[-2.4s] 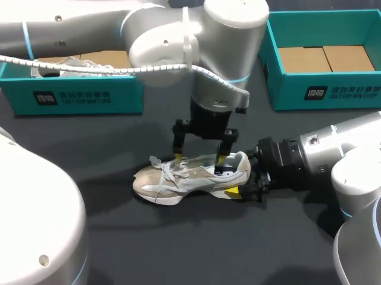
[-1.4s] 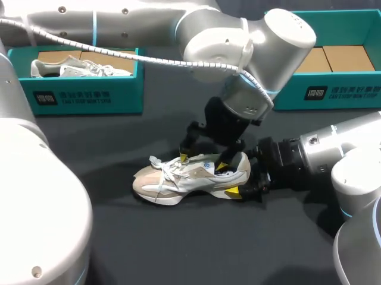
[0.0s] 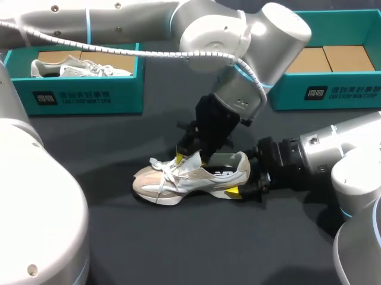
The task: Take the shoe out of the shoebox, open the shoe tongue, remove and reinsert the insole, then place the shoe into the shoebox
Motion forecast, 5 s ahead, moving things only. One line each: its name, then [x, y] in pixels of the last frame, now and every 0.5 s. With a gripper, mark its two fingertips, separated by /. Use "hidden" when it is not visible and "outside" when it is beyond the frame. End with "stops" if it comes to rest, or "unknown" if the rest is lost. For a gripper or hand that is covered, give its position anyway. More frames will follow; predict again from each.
robot's left gripper: [179, 162]/[192, 167] [180, 159]/[191, 163] [183, 157]/[184, 157] [161, 149]/[162, 149] [145, 167]/[147, 167] [135, 173]/[145, 174] [124, 168]/[140, 171] [132, 145]/[148, 149] [139, 129]/[152, 136] [150, 137]/[150, 137] [170, 141]/[170, 141]

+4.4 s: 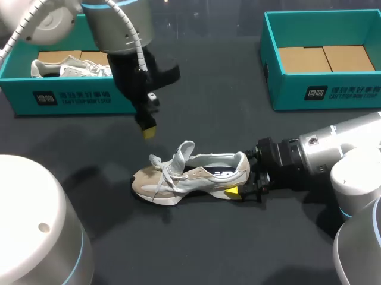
robot's left gripper: [149, 137]/[149, 137] [163, 138]/[163, 138] [177, 144]/[177, 144] [196, 153]/[196, 153] [199, 157]/[199, 158] [213, 163]/[213, 164] [210, 175]/[209, 175] [200, 190]/[200, 190] [203, 182]/[203, 192] [206, 178]/[206, 185] [206, 178]/[206, 181]

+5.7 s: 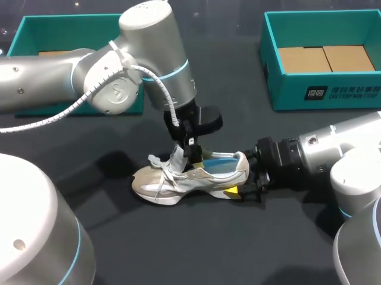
blue and black insole: [193, 173] [198, 170] [202, 167] [204, 166] [204, 166] [204, 166] [205, 164] [210, 160] [215, 155] [225, 147] [236, 132]
robot's left gripper: [200, 167]/[200, 168] [202, 162]/[202, 163] [217, 159]/[217, 160] [222, 149]/[226, 166] [224, 153]/[228, 170] [226, 157]/[231, 174] [225, 156]/[230, 171] [229, 160]/[229, 162] [231, 153]/[231, 155] [248, 145]/[248, 146] [250, 139]/[251, 140]

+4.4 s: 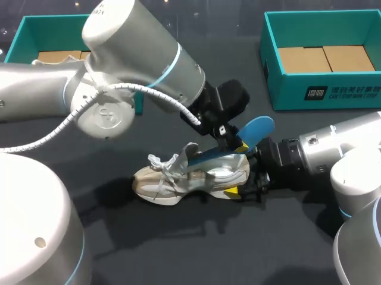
blue and black insole: [223, 150] [232, 138] [249, 111] [229, 90] [229, 83] [229, 75] [223, 79] [210, 100] [201, 107] [196, 106] [193, 106]
robot's left gripper: [243, 148]/[244, 150] [250, 139]/[251, 140] [271, 106]/[272, 107] [252, 79]/[252, 80] [256, 50]/[256, 51] [244, 52]/[244, 53] [241, 67]/[241, 68] [226, 90]/[227, 92] [215, 89]/[215, 91] [206, 91]/[206, 92] [204, 92]/[204, 93]

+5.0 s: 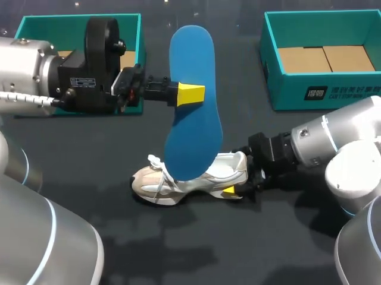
robot's right gripper: [224, 193]/[223, 167] [232, 191]/[230, 164] [237, 186]/[239, 160] [229, 183]/[234, 157] [225, 184]/[232, 159] [216, 171]/[221, 144] [211, 170]/[216, 144] [209, 175]/[212, 150] [208, 173]/[209, 163] [206, 170]/[206, 169] [203, 173]/[204, 171]

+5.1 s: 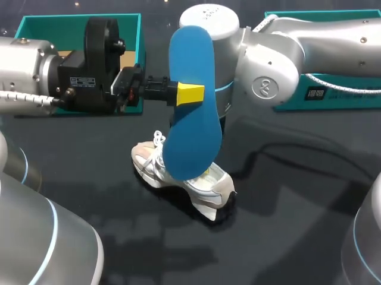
white and beige sneaker: [184, 177] [189, 176] [195, 177] [201, 177] [208, 177] stops
blue and black insole: [193, 106] [193, 106] [193, 106] [193, 106] [193, 106] [193, 106] [193, 106] [193, 104] [192, 94] [187, 83] [183, 81]
robot's left gripper: [204, 92]/[204, 93] [204, 92]/[204, 93] [204, 92]/[204, 93] [204, 92]/[204, 93] [204, 92]/[204, 93] [204, 92]/[204, 93] [204, 92]/[204, 93] [204, 92]/[204, 93] [202, 87]/[202, 89] [194, 81]/[194, 84] [192, 87]/[192, 90]
robot's right gripper: [203, 173]/[204, 172] [207, 177]/[208, 176] [209, 184]/[210, 184] [216, 185]/[217, 185] [222, 185]/[224, 185] [223, 186]/[225, 185] [212, 181]/[237, 181] [209, 170]/[240, 172] [222, 160]/[253, 165] [232, 139]/[257, 147] [235, 123]/[256, 136]

